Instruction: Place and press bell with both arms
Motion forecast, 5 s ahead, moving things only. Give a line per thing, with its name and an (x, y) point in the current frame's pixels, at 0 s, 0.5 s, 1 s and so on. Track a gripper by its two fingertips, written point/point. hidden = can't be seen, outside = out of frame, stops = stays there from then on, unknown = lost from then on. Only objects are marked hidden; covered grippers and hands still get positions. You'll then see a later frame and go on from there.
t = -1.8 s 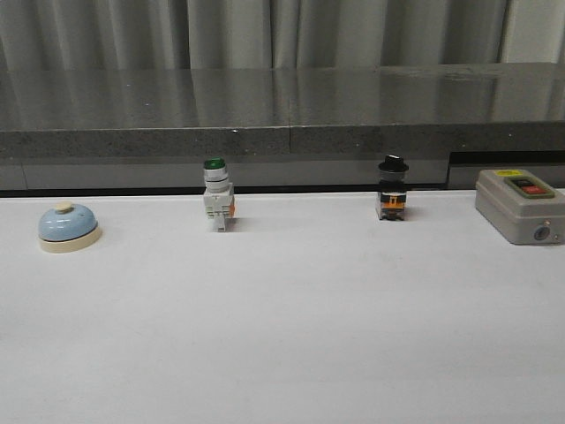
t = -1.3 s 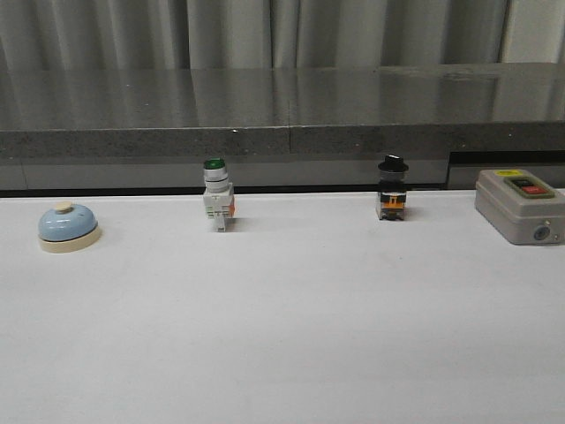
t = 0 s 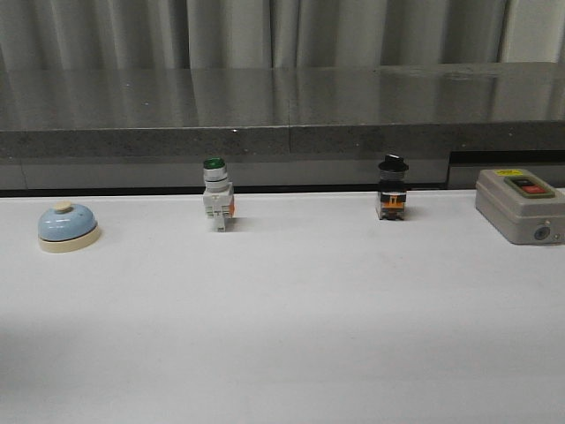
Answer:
blue call bell: (69, 228) (69, 228) (69, 228) (69, 228) (66, 228) (83, 195) (136, 114) (290, 219) (297, 273) (298, 281) (298, 282)
robot's left gripper: outside outside (28, 152)/(85, 152) (38, 225)/(92, 227) (42, 241)/(92, 244) (41, 215)/(79, 218) (116, 122)/(155, 127) (274, 214)/(314, 231) (281, 277)/(322, 300) (277, 274)/(336, 303) (224, 138)/(286, 147)

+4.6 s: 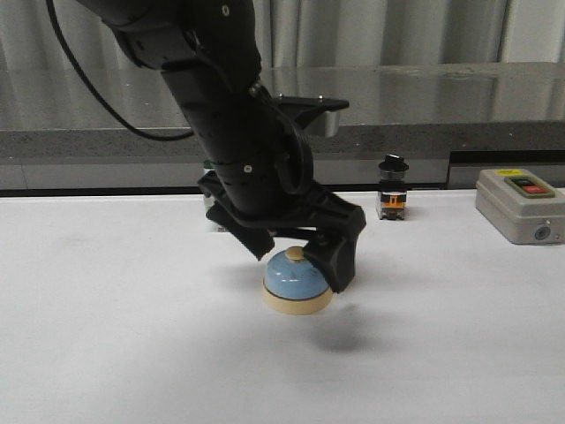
robot's left gripper: (278, 260)/(338, 288) (184, 120)/(246, 126) outside/(2, 78) outside outside outside outside outside outside stops

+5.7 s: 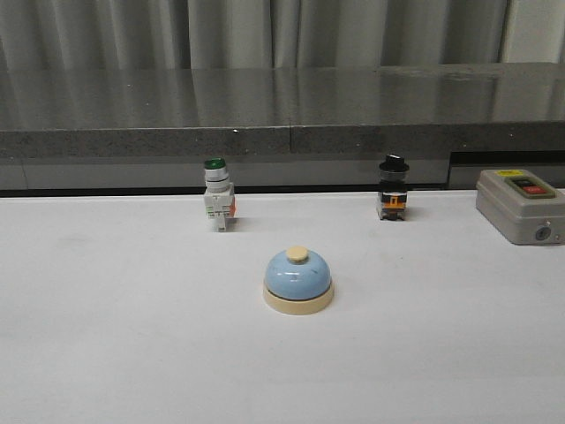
robot's right gripper: outside outside (387, 183)/(387, 183) (291, 237)/(291, 237) (293, 262)/(293, 262) (298, 178)/(298, 178) (477, 87)/(477, 87) outside outside outside outside

